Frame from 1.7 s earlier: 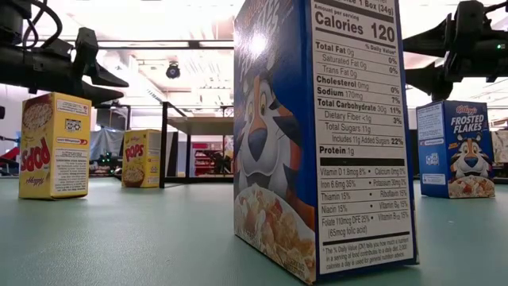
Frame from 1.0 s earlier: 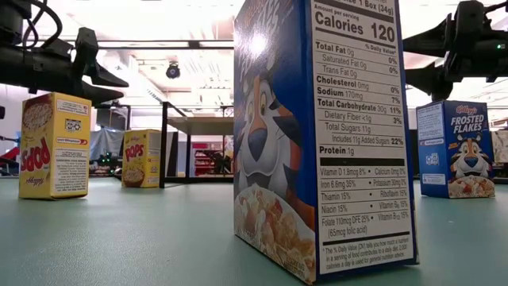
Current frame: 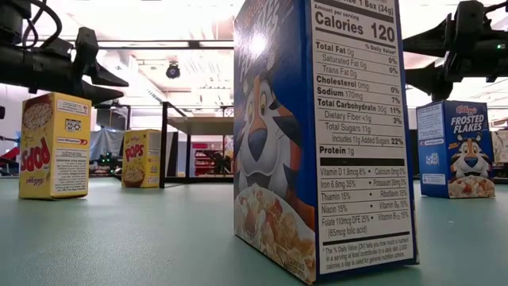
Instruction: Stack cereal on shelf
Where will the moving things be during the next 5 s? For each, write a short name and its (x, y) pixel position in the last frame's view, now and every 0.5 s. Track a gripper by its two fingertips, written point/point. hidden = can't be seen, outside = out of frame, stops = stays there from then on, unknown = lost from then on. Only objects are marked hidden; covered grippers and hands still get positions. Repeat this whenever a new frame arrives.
robot's left gripper: (123, 93)/(126, 85) (125, 90)/(129, 82) (134, 78)/(138, 70) (157, 87)/(163, 79) (167, 104)/(179, 98) (197, 115)/(210, 109) (221, 110)/(254, 100) (240, 110)/(288, 96) (246, 112)/(295, 109) (247, 120)/(289, 118) (244, 118)/(278, 117)

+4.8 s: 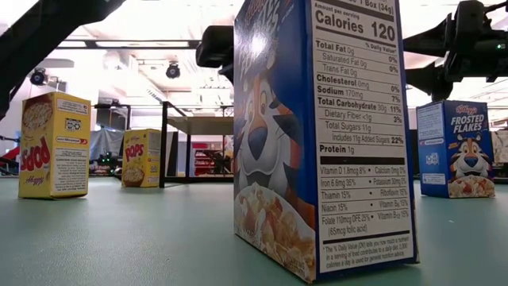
yellow Corn Pops cereal box: hidden (249, 136) (246, 95) (231, 76) (217, 91) (211, 95) (204, 100) stops
robot's left gripper: (251, 120)/(283, 119) (235, 102)/(270, 100) (231, 67)/(261, 62) (219, 63)/(244, 57) (208, 79)/(230, 74) (201, 81)/(222, 77) (194, 90)/(214, 86) (192, 93)/(212, 90) (196, 93)/(215, 89) stops

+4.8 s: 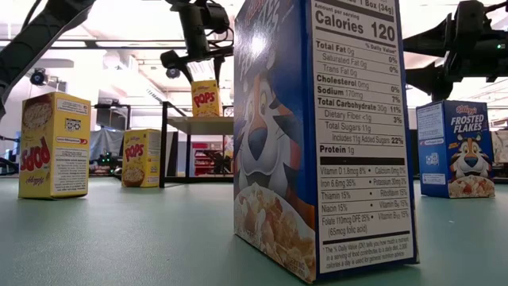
robot's left gripper: (196, 94)/(216, 90) (193, 98)/(218, 94) (192, 98)/(221, 93) (191, 87)/(222, 82) (202, 77)/(237, 68) (126, 70)/(173, 70) (39, 71)/(112, 82) (24, 86)/(96, 98) (43, 93)/(95, 101) (53, 98)/(99, 101) (21, 93)/(90, 101)

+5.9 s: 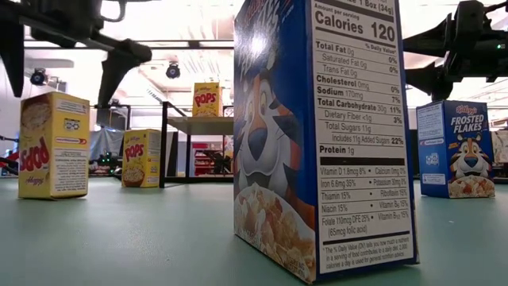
yellow Corn Pops cereal box: (54, 146) (51, 146) (84, 143) (123, 145) (123, 152) (114, 159) (104, 167) (104, 167) (102, 167) (106, 164) (138, 143)
robot's left gripper: (19, 97)/(96, 110) (40, 109)/(80, 114) (68, 116)/(93, 117) (116, 120)/(134, 118) (107, 135)/(126, 134) (91, 140)/(126, 137) (94, 138)/(140, 136) (100, 156)/(143, 154) (106, 160)/(138, 159) (115, 163)/(136, 163) (147, 134)/(166, 130)

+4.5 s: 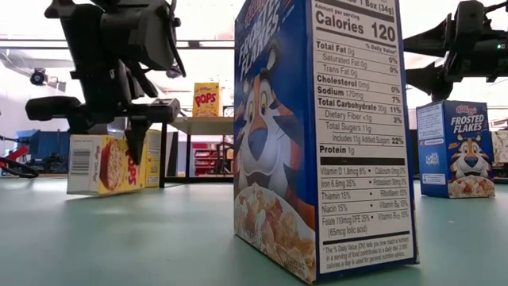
yellow Corn Pops cereal box: (106, 164) (138, 143) (166, 125) (168, 137) (171, 149) (189, 160) (206, 168) stops
robot's left gripper: (115, 163)/(136, 163) (147, 134)/(166, 130) (171, 110)/(187, 107) (174, 123)/(190, 120) (171, 131)/(188, 127) (168, 132)/(190, 127) (165, 130)/(196, 121) (174, 114)/(200, 106) (175, 114)/(209, 103) (172, 121)/(217, 111) (175, 140)/(220, 139)

